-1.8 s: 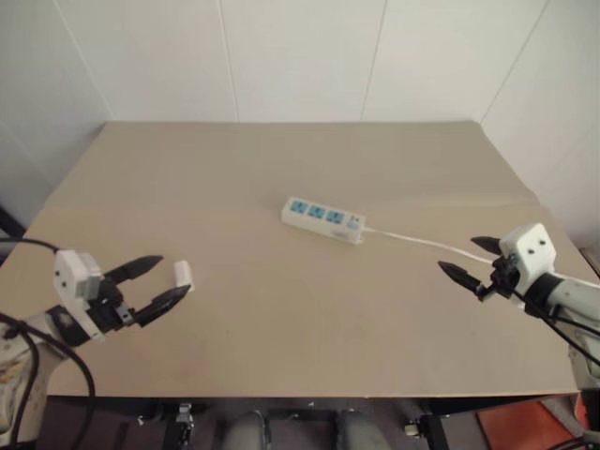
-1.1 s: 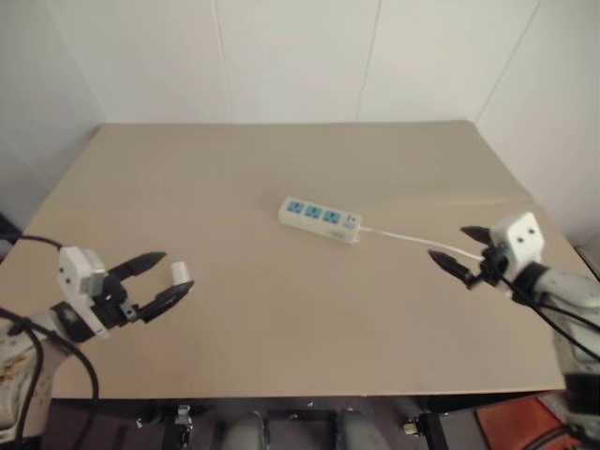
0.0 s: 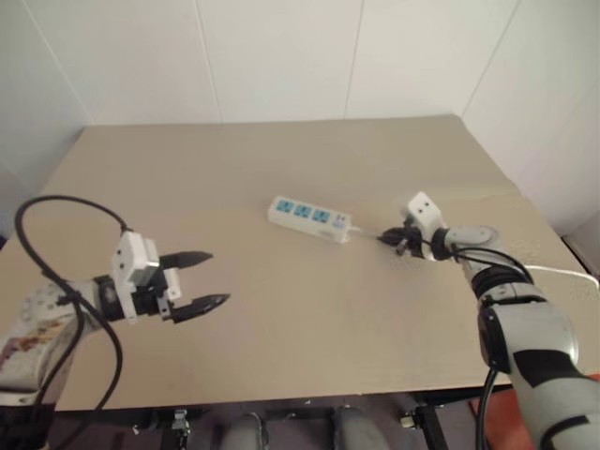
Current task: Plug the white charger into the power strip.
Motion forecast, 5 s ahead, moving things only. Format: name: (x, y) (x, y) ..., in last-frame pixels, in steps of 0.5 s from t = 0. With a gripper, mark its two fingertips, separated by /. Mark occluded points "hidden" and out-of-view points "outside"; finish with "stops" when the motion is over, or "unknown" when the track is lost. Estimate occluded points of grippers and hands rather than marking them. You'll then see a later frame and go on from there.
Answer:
white power strip with blue sockets: (309, 219) (321, 242) (331, 260) (333, 260) (333, 259) (331, 258) (330, 259) (313, 287) (296, 310) (291, 310) (291, 308)
left gripper: (213, 255)/(231, 295) (212, 264)/(230, 304) (212, 268)/(229, 307) (210, 266)/(227, 303) (209, 265)/(226, 301) (208, 265)/(226, 302) (206, 256)/(225, 292) (202, 210)/(216, 252) (198, 227)/(175, 265) (190, 273)/(148, 294) (190, 285)/(151, 296)
right gripper: (380, 234)/(377, 238) (393, 272)/(390, 276) (401, 294)/(397, 303) (385, 273)/(367, 290) (371, 262)/(345, 284) (363, 267)/(338, 286) (361, 266)/(336, 284) (350, 280)/(333, 310) (336, 293)/(327, 330) (331, 295)/(322, 331) (330, 294)/(321, 330)

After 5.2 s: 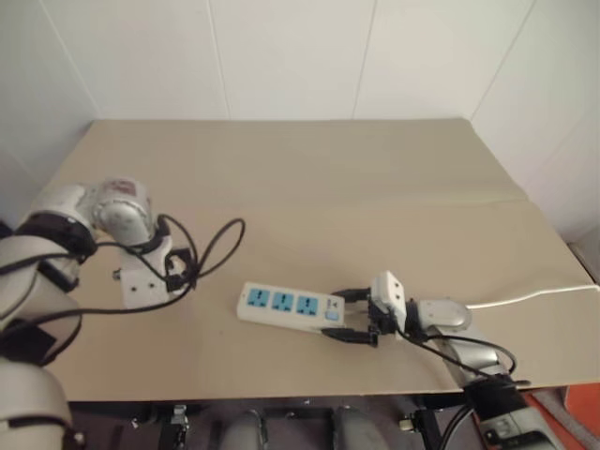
white charger: (173, 280) (175, 278) (196, 253) (231, 213) (270, 203) (313, 264) (312, 280) (309, 283) (307, 287) (302, 295) (299, 300)
left gripper: (194, 287)/(155, 296) (191, 281)/(161, 289) (208, 251)/(194, 259) (245, 202)/(240, 214) (280, 183)/(281, 195) (322, 247)/(323, 259) (324, 266)/(323, 278) (322, 270)/(321, 281) (321, 274)/(319, 285) (316, 283)/(314, 297) (313, 288)/(311, 303)

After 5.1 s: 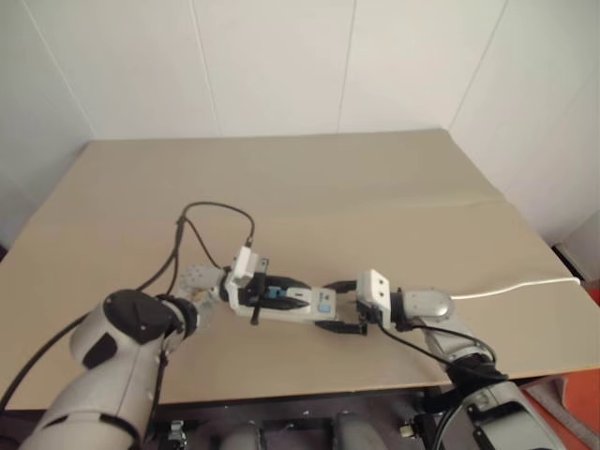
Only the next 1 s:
left gripper: (312, 289)/(310, 304) (296, 288)/(293, 322) (281, 266)/(277, 305)

